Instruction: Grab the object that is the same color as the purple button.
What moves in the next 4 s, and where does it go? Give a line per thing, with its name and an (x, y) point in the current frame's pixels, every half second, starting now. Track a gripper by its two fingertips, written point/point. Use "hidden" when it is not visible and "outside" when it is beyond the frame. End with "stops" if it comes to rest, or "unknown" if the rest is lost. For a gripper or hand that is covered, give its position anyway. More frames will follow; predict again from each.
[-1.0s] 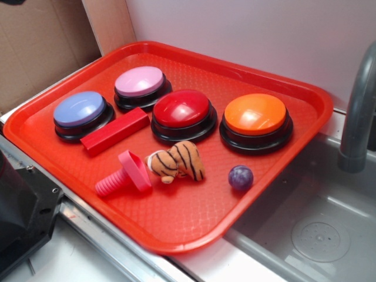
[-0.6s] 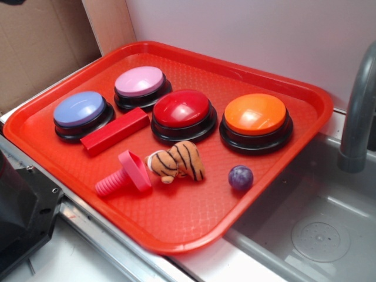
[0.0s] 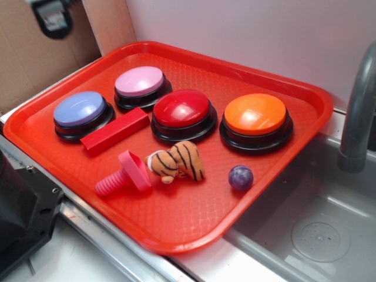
purple marbled ball: (240, 178) (240, 178) (240, 178) (240, 178) (240, 178) (241, 178) (243, 177) (211, 129) hidden
robot's right gripper: (68, 9)/(71, 34) (151, 49)/(131, 83) (215, 99)/(184, 135) (254, 149)/(216, 187) (275, 173)/(234, 212) (277, 181)/(244, 213) (268, 186)/(243, 211) (238, 142)/(220, 167) (173, 80)/(168, 101)

